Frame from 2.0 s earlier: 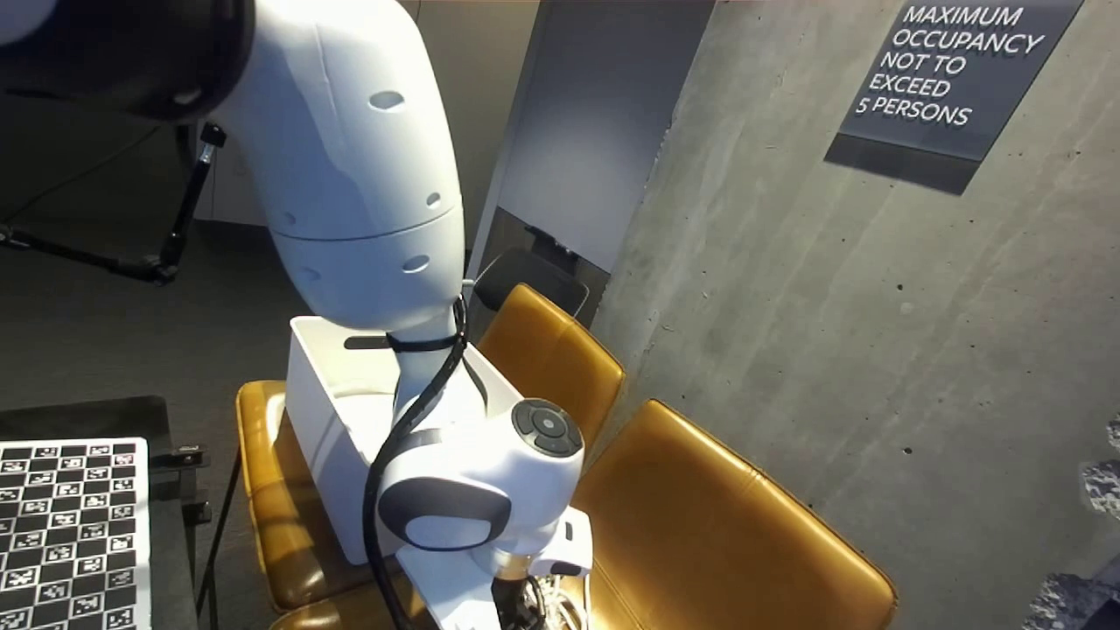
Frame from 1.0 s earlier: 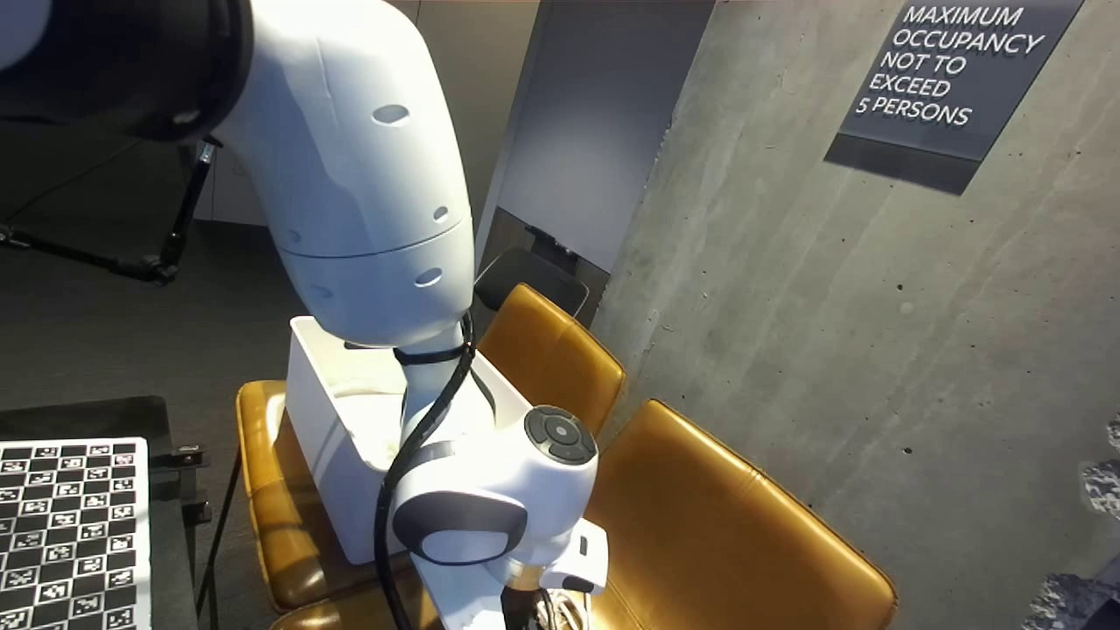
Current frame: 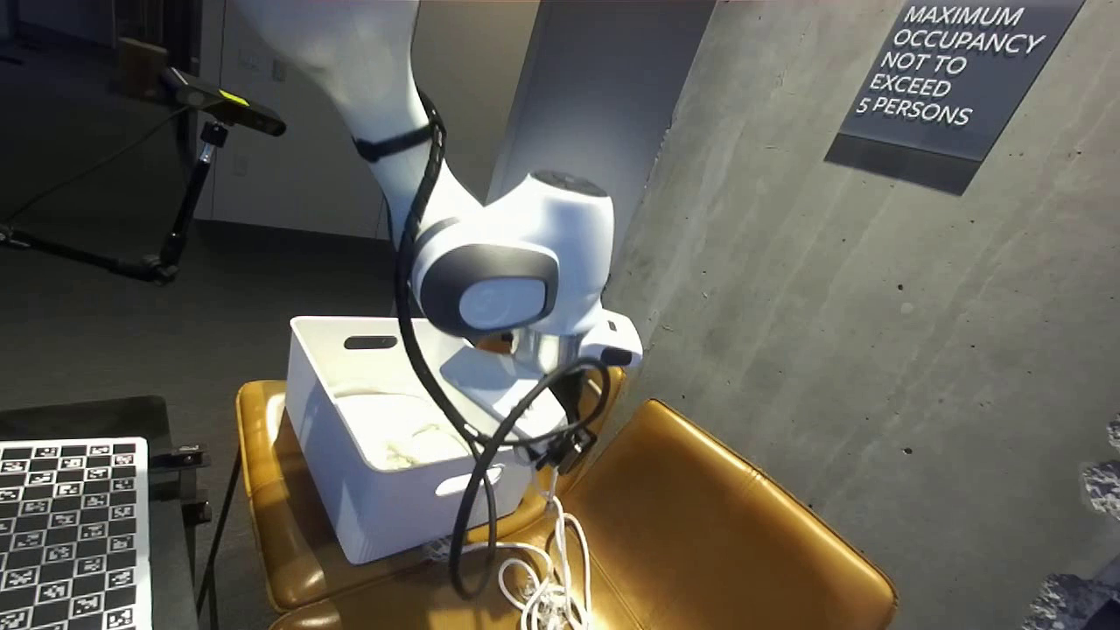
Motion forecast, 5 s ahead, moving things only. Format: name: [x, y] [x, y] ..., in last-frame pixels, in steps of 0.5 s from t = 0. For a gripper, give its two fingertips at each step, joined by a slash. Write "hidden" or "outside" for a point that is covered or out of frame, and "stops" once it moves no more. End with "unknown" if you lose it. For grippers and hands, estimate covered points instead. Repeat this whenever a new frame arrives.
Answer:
long white knotted rope: [555, 574] [565, 524] [541, 459] [526, 374] [523, 323] [507, 296] [477, 306] [451, 332] [443, 367] [440, 403] [440, 430]
short white knotted rope: [532, 590] [532, 590] [525, 598] [532, 558] [528, 547] [519, 540] stops
white rope with two frayed ends: [520, 590] [520, 590] [520, 590] [505, 590] [502, 590] [502, 590] [492, 593] stops
gripper: [542, 472]/[536, 468] [575, 380]/[569, 376] [591, 240]/[584, 238] [576, 65]/[570, 65] [568, 0]/[561, 1] outside outside outside [468, 88]/[464, 87] [449, 191]/[445, 189] [422, 293]/[417, 290]

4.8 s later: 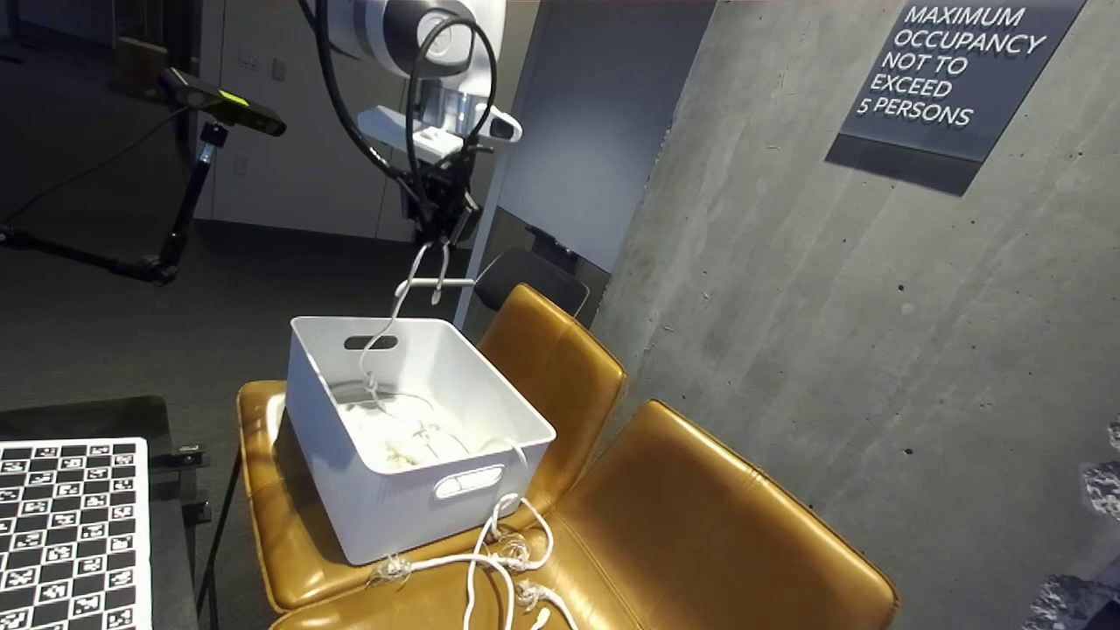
long white knotted rope: [437, 425] [443, 436] [449, 447] [451, 452] [451, 452] [451, 452] [451, 452] [453, 450] [461, 444] [455, 401] [429, 369]
gripper: [437, 252]/[433, 249] [424, 323]/[403, 313] [488, 309]/[431, 294] [506, 372]/[445, 365] [513, 423]/[454, 419] [523, 445]/[463, 443] [519, 452]/[466, 451] [502, 461]/[482, 460] [490, 422]/[488, 422] [480, 280]/[478, 280] [411, 232]/[409, 231]

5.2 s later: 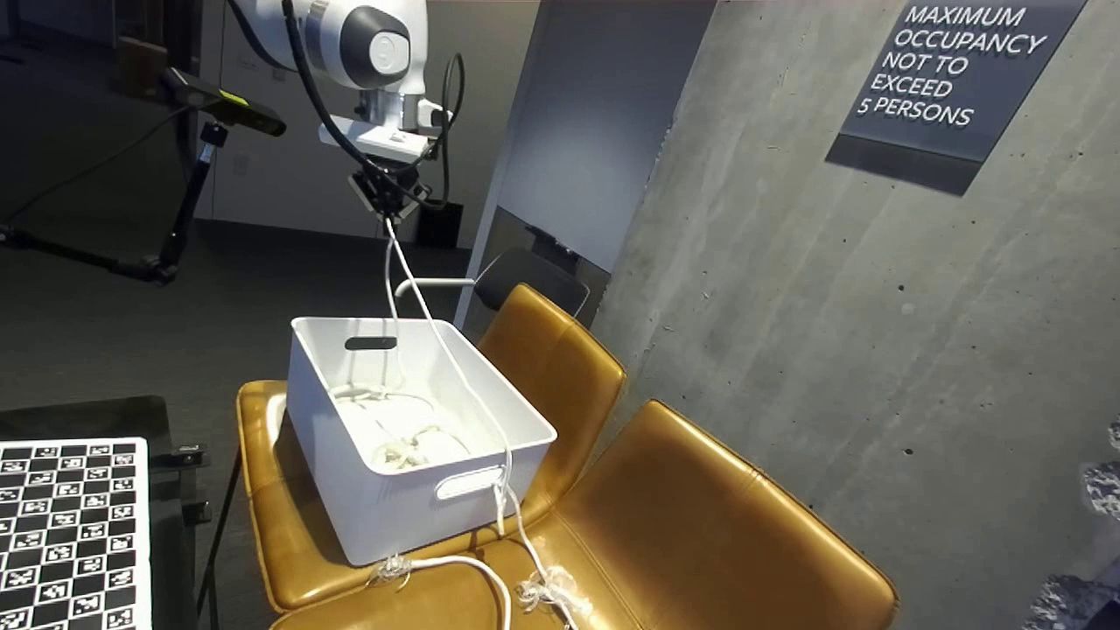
long white knotted rope: [417, 364] [395, 359] [369, 353] [364, 358] [381, 366] [399, 375] [399, 389] [399, 404] [399, 419] [399, 429] [399, 429]
short white knotted rope: [534, 549] [529, 551] [502, 542] [484, 528] stops
gripper: [392, 235]/[390, 235] [361, 236]/[359, 235] [307, 227]/[305, 226] [324, 237]/[322, 237] [371, 259]/[369, 258] [420, 278]/[418, 277] [419, 299]/[416, 298] [430, 321]/[415, 314] [487, 333]/[441, 316] [514, 394]/[447, 373] [520, 446]/[443, 439]

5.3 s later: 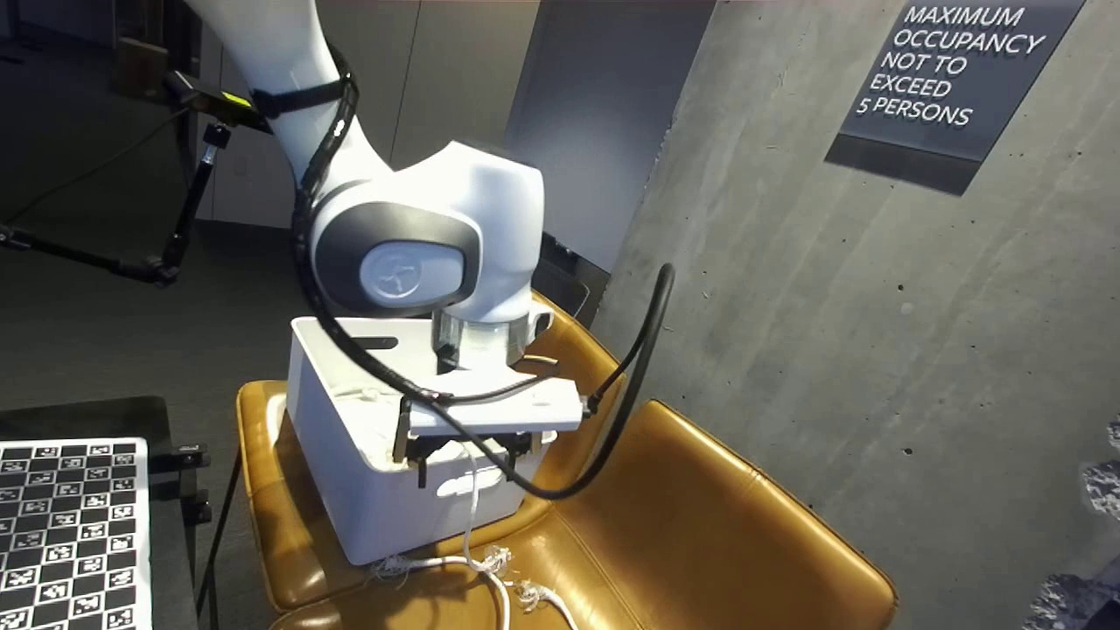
short white knotted rope: [479, 527] [479, 527] [479, 527] [553, 543] [654, 565] [697, 549] [623, 460] [550, 371] [443, 322] [402, 411] [395, 432]
gripper: [505, 475]/[427, 481] [494, 511]/[422, 533] [500, 531]/[455, 543] [486, 539]/[480, 540] [603, 563]/[600, 563] [780, 572]/[776, 572] [728, 472]/[725, 471] [577, 354]/[574, 353] [439, 301]/[437, 300] [414, 311]/[402, 302] [464, 342]/[432, 310]

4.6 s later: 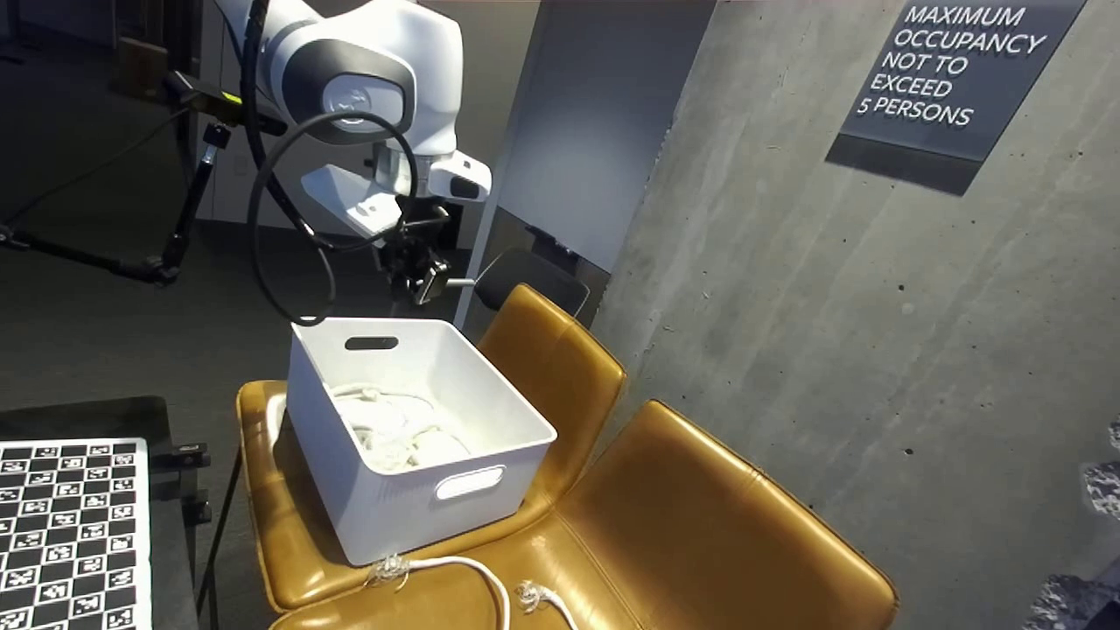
gripper: [416, 313]/[400, 301] [485, 363]/[449, 323] [571, 487]/[527, 416] [594, 572]/[554, 484] [560, 607]/[530, 523] outside/[500, 557] outside/[506, 589] outside outside outside outside

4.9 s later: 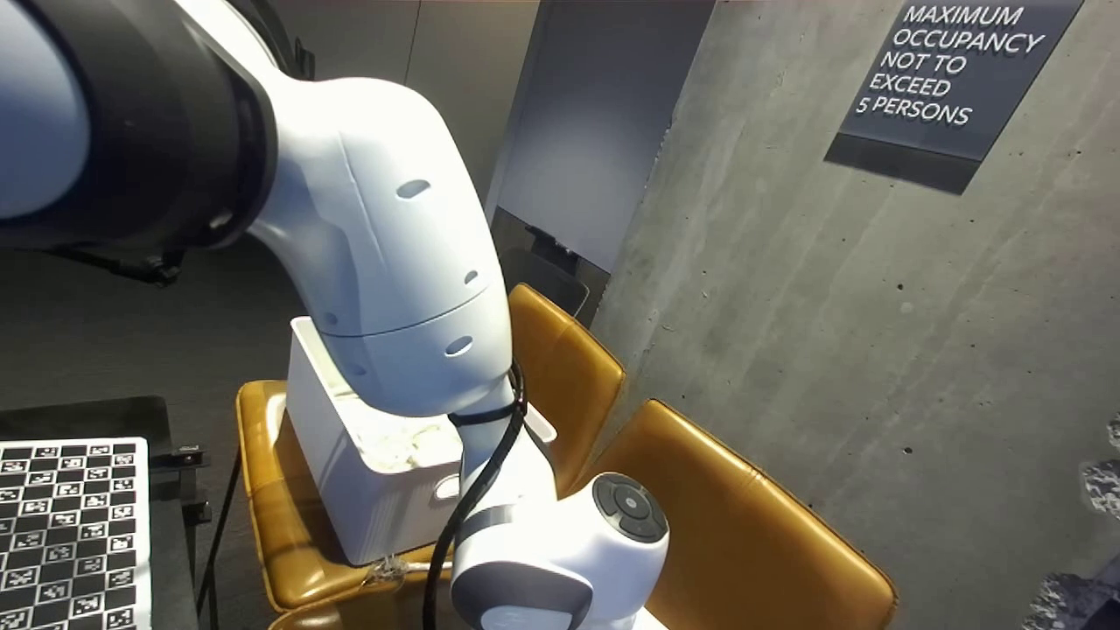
white rope with two frayed ends: [490, 593] [489, 594] [488, 595] [500, 571] [500, 524] [496, 472] [444, 404] [404, 375] [401, 389] [399, 409] [397, 423]
gripper: outside outside outside [574, 573]/[574, 573] [558, 435]/[558, 435] [491, 384]/[491, 384] [433, 327]/[433, 327] [412, 304]/[412, 304] [413, 325]/[413, 325] [411, 338]/[400, 328] [414, 341]/[390, 310]

